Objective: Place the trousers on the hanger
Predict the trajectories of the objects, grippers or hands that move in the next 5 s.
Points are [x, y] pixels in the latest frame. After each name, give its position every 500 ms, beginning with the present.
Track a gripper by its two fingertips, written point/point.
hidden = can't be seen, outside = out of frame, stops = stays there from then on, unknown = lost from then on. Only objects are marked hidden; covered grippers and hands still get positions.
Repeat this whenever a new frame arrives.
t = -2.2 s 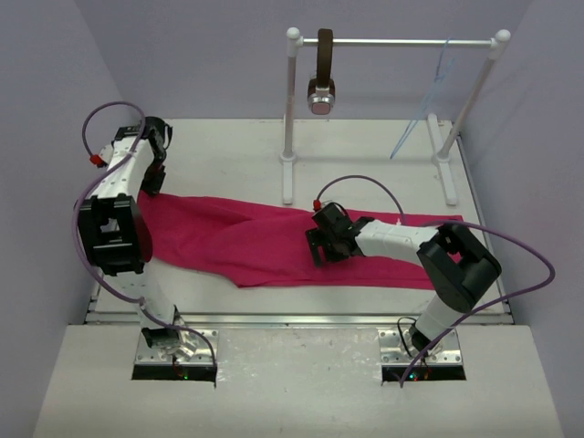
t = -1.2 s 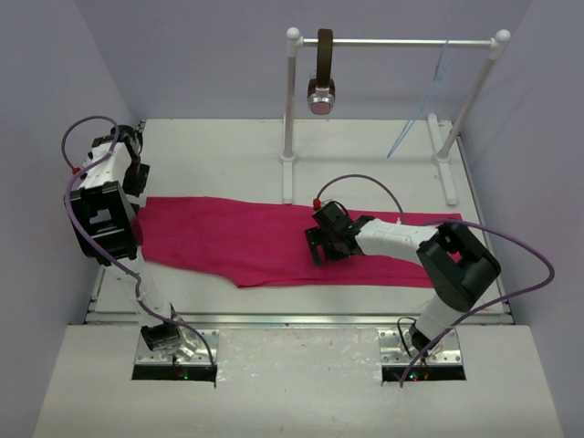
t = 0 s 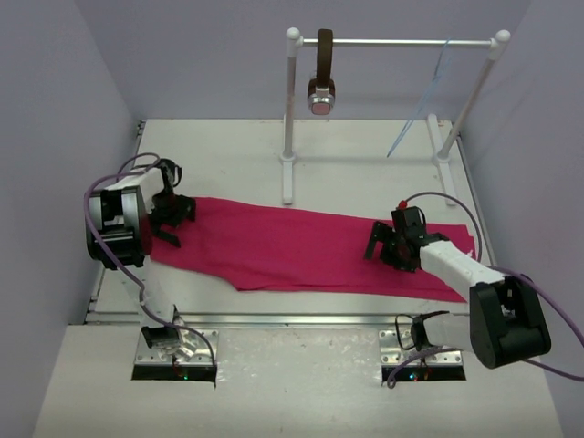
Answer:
pink trousers: [282, 248] [266, 246] [266, 246] [270, 247] [275, 247] [278, 247] [278, 247] [279, 247] [284, 246] [295, 236] [317, 231]
robot's left gripper: [177, 247]/[192, 224] [151, 255]/[161, 230] [165, 249]/[182, 225] [158, 252]/[175, 228] [153, 271]/[168, 246] [127, 252]/[139, 225] [136, 271]/[140, 242] [137, 267]/[139, 252] [136, 253]/[137, 248] [148, 173]/[151, 168] [277, 161]/[283, 159]
robot's right gripper: [365, 256]/[393, 266] [400, 249]/[428, 265] [399, 258]/[424, 271] [369, 249]/[397, 256] [403, 236]/[422, 256] [373, 229]/[395, 240] [354, 235]/[375, 242] [353, 236]/[374, 243] [354, 236]/[375, 244] [369, 235]/[394, 244] [388, 231]/[417, 242]

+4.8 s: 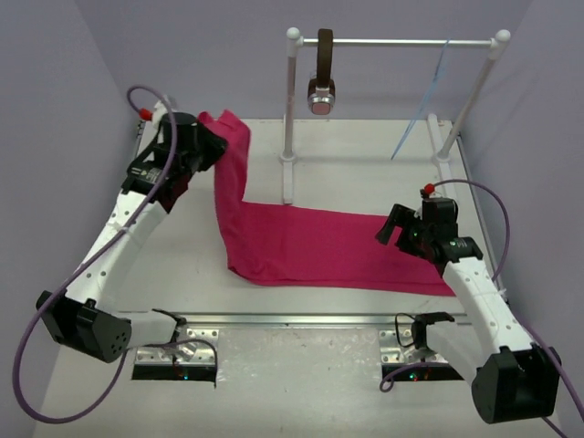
pink trousers: [307, 227] [328, 236] [350, 244] [371, 248] [389, 246] [390, 247] [390, 247] [354, 242] [295, 235] stops
robot's left gripper: [219, 146]/[223, 142] [313, 177]/[319, 175] [377, 191]/[384, 190] [412, 209]/[417, 209] [431, 208]/[462, 212] [316, 193]/[346, 186] [315, 231]/[332, 229] [268, 229]/[268, 229] [219, 228]/[228, 226] [203, 224]/[234, 215] [207, 219]/[238, 211]
robot's right gripper: [378, 235]/[404, 246] [403, 221]/[433, 234] [419, 222]/[453, 235] [424, 227]/[459, 239] [426, 226]/[461, 239] [403, 234]/[436, 243] [378, 254]/[406, 261] [369, 252]/[396, 258] [353, 230]/[377, 235] [348, 227]/[369, 230] [351, 226]/[351, 226]

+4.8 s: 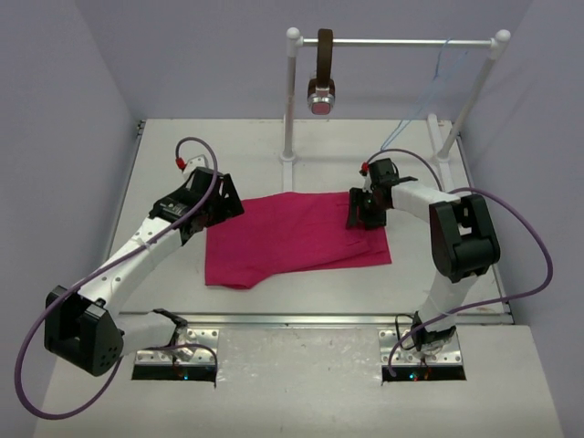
pink trousers: [293, 235] [295, 232] [308, 230] [313, 232] stops
light blue wire hanger: [428, 95] [422, 94] [432, 95] [431, 96] [431, 95] [435, 94] [438, 96] [441, 98] [447, 96] stops
robot's left gripper: [205, 217]/[237, 208] [207, 221]/[239, 213] [207, 221]/[238, 213] [211, 224]/[241, 216] [215, 239]/[245, 230] [218, 245]/[247, 235] [213, 232]/[242, 220] [219, 238]/[247, 230] [224, 242]/[251, 236] [227, 244]/[254, 239] [228, 243]/[255, 238]
robot's right gripper: [347, 226]/[363, 228] [352, 217]/[352, 217] [373, 205]/[373, 205] [385, 223]/[385, 223] [377, 218]/[397, 221] [368, 263]/[386, 267] [381, 168]/[413, 177] [401, 114]/[432, 122] [411, 101]/[447, 103] [438, 115]/[474, 115] [429, 106]/[466, 102]

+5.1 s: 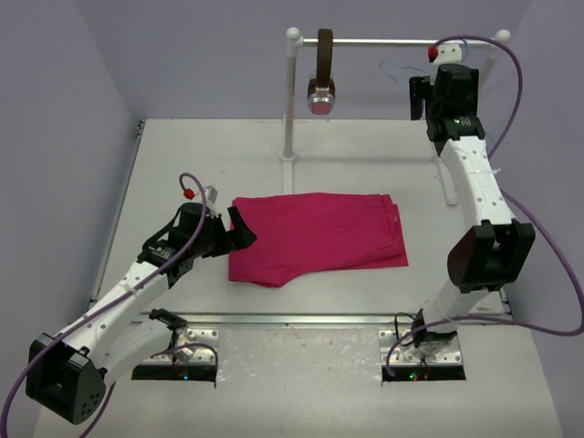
light blue wire hanger: [446, 96] [445, 96] [443, 98] [445, 99] [445, 100] [442, 99] [435, 102] [433, 102] [432, 97] [426, 108] [393, 171]
robot's left gripper: [229, 243]/[256, 238] [230, 243]/[258, 239] [232, 244]/[259, 241] [233, 246]/[260, 243] [233, 245]/[260, 242] [235, 245]/[261, 243] [237, 248]/[264, 246] [237, 248]/[264, 247] [234, 250]/[261, 248] [228, 249]/[256, 243] [219, 245]/[246, 232]
robot's right gripper: [426, 102]/[463, 99] [423, 104]/[459, 100] [425, 107]/[459, 103] [428, 107]/[461, 102] [417, 107]/[449, 103] [423, 102]/[458, 98] [429, 123]/[436, 123] [432, 128]/[432, 128] [435, 114]/[435, 114] [427, 144]/[427, 144] [392, 207]/[392, 207]

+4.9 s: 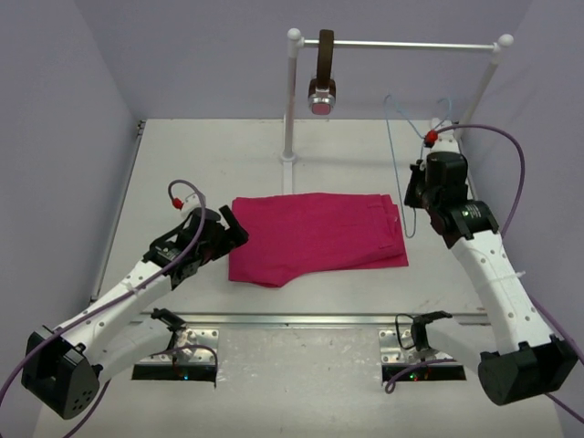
pink trousers: [313, 235] [313, 235] [313, 235] [313, 235] [315, 234] [332, 232] [346, 234] [351, 235] stops
light blue wire hanger: [410, 157] [347, 212] [336, 230] [324, 230] [321, 230] [324, 232] [334, 235] [344, 236] stops
robot's left gripper: [218, 247]/[246, 235] [221, 240]/[247, 226] [229, 247]/[253, 236] [238, 243]/[250, 238] [251, 233]/[251, 233] [298, 228]/[298, 228] [332, 232]/[332, 232] [339, 230]/[348, 227] [334, 232]/[351, 228] [323, 223]/[341, 219] [332, 238]/[347, 235]
robot's right gripper: [408, 188]/[408, 188] [343, 248]/[343, 248] [337, 258]/[337, 258] [322, 256]/[322, 256] [321, 259]/[321, 259] [328, 263]/[328, 263] [335, 266]/[335, 266] [341, 265]/[341, 265] [340, 265]/[340, 265] [339, 270]/[347, 270] [342, 267]/[349, 267]

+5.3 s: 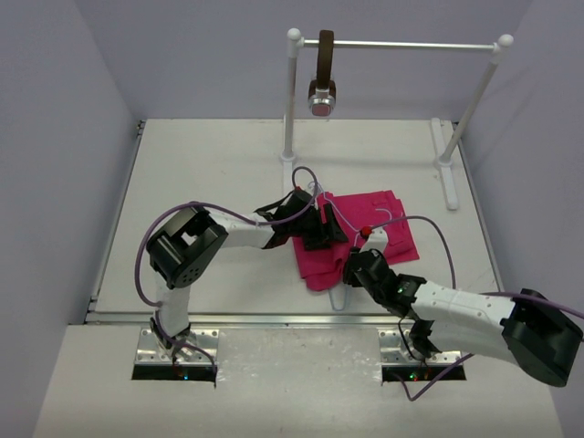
light blue wire hanger: [342, 239] [333, 239] [335, 237] [335, 237] [335, 238] [333, 240] [329, 241] [324, 241] [310, 245] stops
robot's left gripper: [333, 245]/[348, 241] [334, 244]/[350, 240] [334, 243]/[347, 239] [330, 235]/[330, 235] [344, 257]/[344, 257] [355, 258]/[355, 258] [328, 240]/[340, 237] [270, 239]/[278, 236] [306, 241]/[306, 241] [292, 242]/[310, 236] [271, 250]/[286, 244]
robot's right gripper: [343, 267]/[350, 267] [346, 258]/[346, 258] [346, 255]/[346, 255] [349, 257]/[349, 257] [348, 258]/[348, 258] [344, 260]/[344, 260] [343, 260]/[343, 260] [332, 263]/[332, 263] [314, 267]/[314, 267] [312, 268]/[312, 268] [308, 263]/[308, 263]

